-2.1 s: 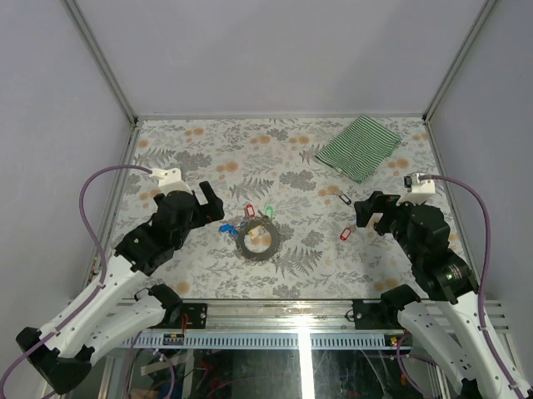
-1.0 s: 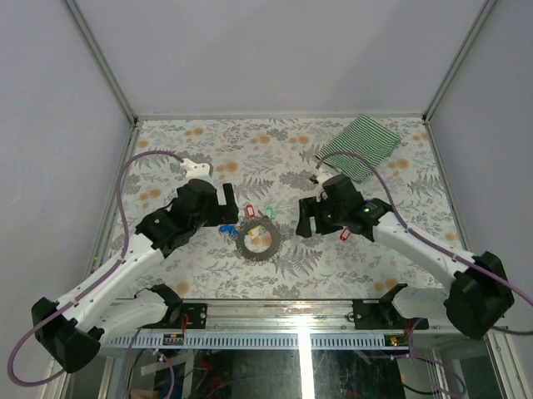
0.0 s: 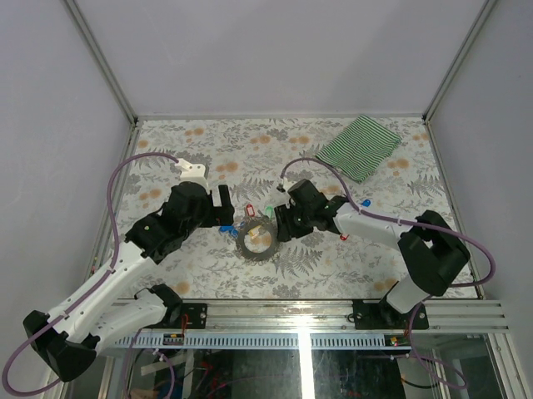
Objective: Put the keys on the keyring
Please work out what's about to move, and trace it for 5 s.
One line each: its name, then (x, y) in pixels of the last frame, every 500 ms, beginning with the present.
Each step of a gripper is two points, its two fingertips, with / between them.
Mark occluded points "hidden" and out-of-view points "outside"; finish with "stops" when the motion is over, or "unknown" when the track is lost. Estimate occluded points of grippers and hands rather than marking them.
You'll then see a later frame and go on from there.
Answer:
metal keyring disc with tagged keys: (257, 239) (257, 239) (255, 239) (252, 250) stops
robot's right gripper: (279, 240)/(291, 235) (268, 241)/(285, 231) (264, 247)/(279, 238) (263, 266)/(276, 257) (284, 239)/(301, 228) (284, 237)/(296, 232) (285, 242)/(294, 244) (280, 246)/(287, 249) (278, 252)/(283, 255) (276, 252)/(280, 253) (276, 251)/(276, 251)

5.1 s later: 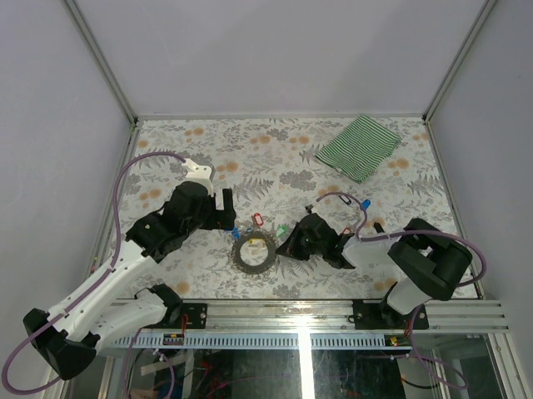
metal keyring disc with tagged keys: (254, 251) (273, 242) (295, 231) (296, 228) (287, 229) (271, 232) (268, 224) (270, 222) (269, 222) stops
robot's left gripper: (205, 211)/(235, 214) (204, 210)/(234, 213) (206, 198)/(235, 202) (224, 178)/(248, 193) (242, 177)/(259, 199) (250, 193)/(255, 213) (251, 196)/(253, 214) (250, 196)/(252, 214) (256, 198)/(257, 211) (259, 200)/(259, 209) (261, 202)/(261, 207)
robot's right gripper: (278, 251)/(278, 251) (290, 231)/(290, 231) (303, 215)/(303, 215) (303, 213)/(303, 213) (290, 217)/(290, 217) (277, 215)/(277, 215) (273, 208)/(273, 208) (271, 207)/(271, 207) (270, 204)/(270, 204) stops

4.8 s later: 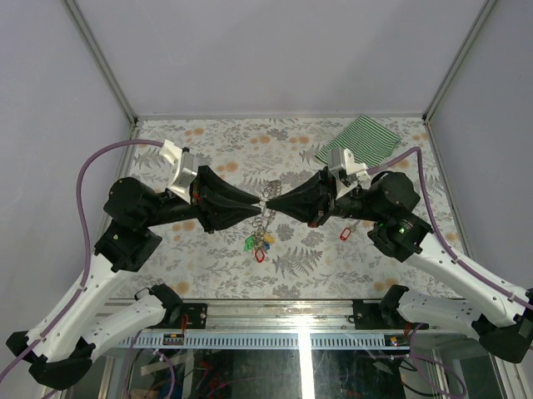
metal keyring disc with tagged keys: (265, 221) (266, 223) (264, 225) (265, 225) (266, 225) (267, 226) (268, 228) (269, 232) (267, 232) (270, 227) (268, 225)
robot's left gripper: (261, 201)/(261, 208) (262, 203)/(263, 205) (262, 208)/(262, 208) (265, 211)/(265, 211) (267, 212)/(267, 212) (267, 213)/(267, 213) (267, 213)/(267, 213) (267, 214)/(267, 214) (255, 210)/(255, 216) (256, 208)/(256, 214) (257, 206)/(257, 212)
robot's right gripper: (268, 203)/(268, 203) (265, 203)/(265, 203) (267, 207)/(267, 202) (282, 220)/(282, 206) (276, 218)/(276, 203) (271, 215)/(271, 205) (270, 214)/(270, 208) (269, 213)/(269, 213) (267, 215)/(267, 215) (272, 208)/(272, 208) (273, 208)/(273, 208)

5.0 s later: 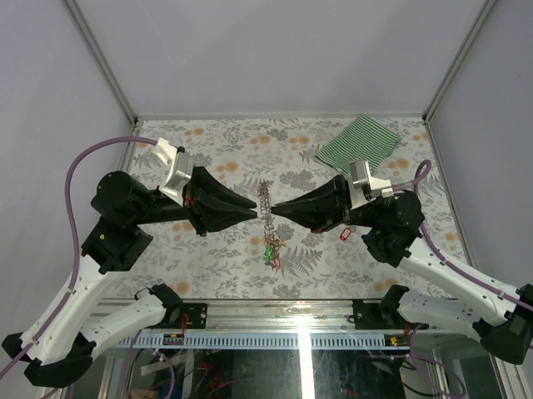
robot's left gripper: (257, 206)/(257, 212) (259, 205)/(259, 213) (260, 204)/(260, 213) (262, 201)/(262, 213) (263, 202)/(263, 212) (263, 201)/(263, 212) (265, 203)/(265, 208) (266, 206)/(266, 206) (268, 207)/(268, 207) stops

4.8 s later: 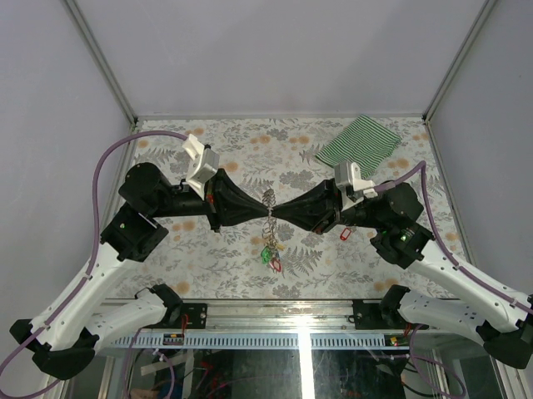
metal keyring disc with tagged keys: (270, 230) (268, 228) (267, 230) (267, 230) (270, 229) (272, 229) (274, 231) (276, 233) (278, 231) (281, 228) (285, 225)
robot's left gripper: (268, 209)/(268, 209) (268, 211)/(268, 211) (268, 211)/(268, 211) (268, 210)/(268, 210) (267, 205)/(267, 210) (254, 205)/(254, 213) (255, 204)/(255, 213) (256, 205)/(257, 213) (258, 205)/(259, 214) (256, 206)/(257, 215) (254, 197)/(256, 207)
robot's right gripper: (272, 212)/(272, 209) (272, 211)/(272, 211) (272, 212)/(272, 209) (270, 213)/(270, 211) (271, 214)/(271, 214) (280, 219)/(280, 219) (285, 219)/(285, 219) (282, 219)/(282, 219) (280, 213)/(280, 213) (283, 220)/(283, 220) (285, 217)/(285, 217)

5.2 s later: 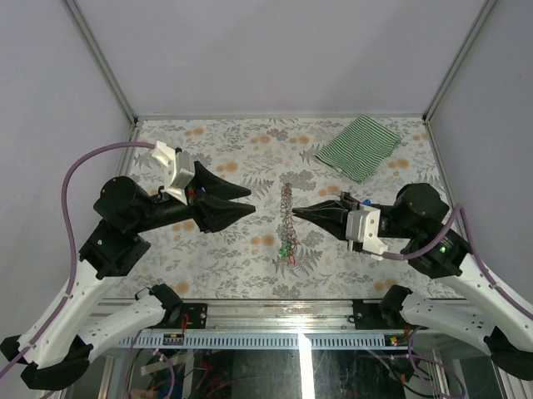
metal keyring disc with tagged keys: (287, 224) (303, 240) (304, 242) (300, 240) (298, 241) (300, 245) (296, 245) (291, 246) stops
robot's left gripper: (253, 193)/(257, 206) (279, 207)/(281, 221) (291, 215)/(292, 231) (297, 221)/(298, 234) (301, 224)/(301, 235) (303, 228)/(303, 235) (303, 232)/(303, 232) (293, 234)/(293, 234) stops
robot's right gripper: (293, 212)/(293, 212) (305, 226)/(305, 226) (306, 227)/(306, 227) (307, 228)/(307, 228) (305, 229)/(305, 229) (304, 231)/(304, 231) (304, 231)/(304, 231) (305, 239)/(305, 228) (297, 233)/(297, 220) (295, 232)/(295, 223) (293, 229)/(293, 226)

